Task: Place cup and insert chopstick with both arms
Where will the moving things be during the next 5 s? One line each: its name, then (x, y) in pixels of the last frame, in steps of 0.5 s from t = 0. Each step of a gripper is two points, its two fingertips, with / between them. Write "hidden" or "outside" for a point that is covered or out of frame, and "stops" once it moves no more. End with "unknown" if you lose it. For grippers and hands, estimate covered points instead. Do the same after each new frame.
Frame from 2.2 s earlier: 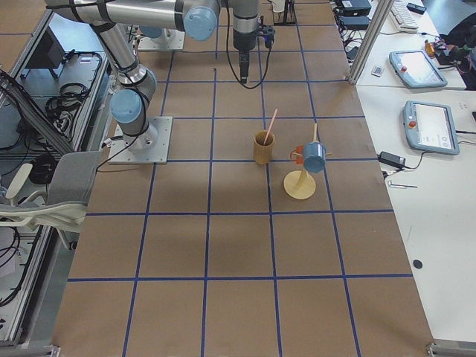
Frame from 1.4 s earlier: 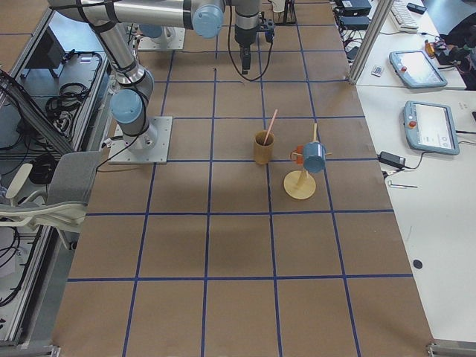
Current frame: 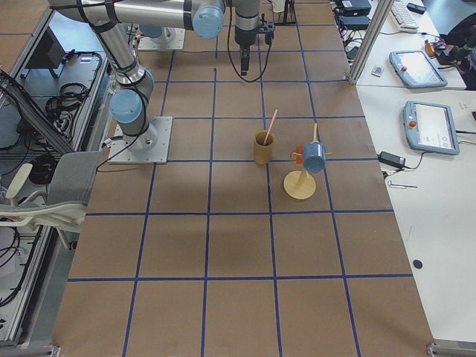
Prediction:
light blue cup: hidden hidden hidden (252, 27) (252, 28) (252, 28) hidden hidden (250, 68) (250, 70) (250, 72)
pink chopstick: (269, 132) (269, 132) (269, 132) (268, 132) (268, 133) (267, 132) (266, 130) (267, 122) (272, 105) (278, 86) (283, 68)
robot's left gripper: outside outside outside/(257, 2) (251, 7)/(252, 15) (250, 13)/(251, 21) (251, 20)/(252, 25) (253, 26)/(253, 26) (256, 37)/(256, 38) (251, 55)/(252, 55) (248, 64)/(248, 64) (252, 62)/(253, 66)
robot's right gripper: (244, 60)/(243, 75) (258, 72)/(259, 85) (271, 88)/(274, 100) (275, 109)/(278, 121) (276, 115)/(279, 125) (279, 116)/(280, 120) (281, 114)/(282, 115) (283, 104)/(284, 105) (289, 84)/(289, 86) (296, 67)/(297, 68) (300, 48)/(300, 50)

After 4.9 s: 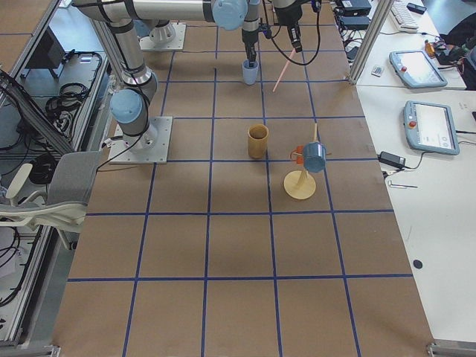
pink chopstick: (283, 71) (280, 57) (278, 42) (270, 39) (264, 40) (258, 43) (259, 57) (257, 63) (254, 67) stops
robot's left gripper: (250, 64)/(251, 67) (261, 38)/(263, 47) (262, 0)/(262, 10) outside outside outside stops
robot's right gripper: (300, 52)/(300, 54) (299, 30)/(300, 32) (290, 21)/(290, 23) (279, 20)/(280, 22) (269, 25)/(269, 26) (265, 26)/(265, 28) (264, 25)/(264, 30) (269, 18)/(270, 31) (273, 37)/(272, 49) (266, 56)/(264, 69) (256, 60)/(253, 73)

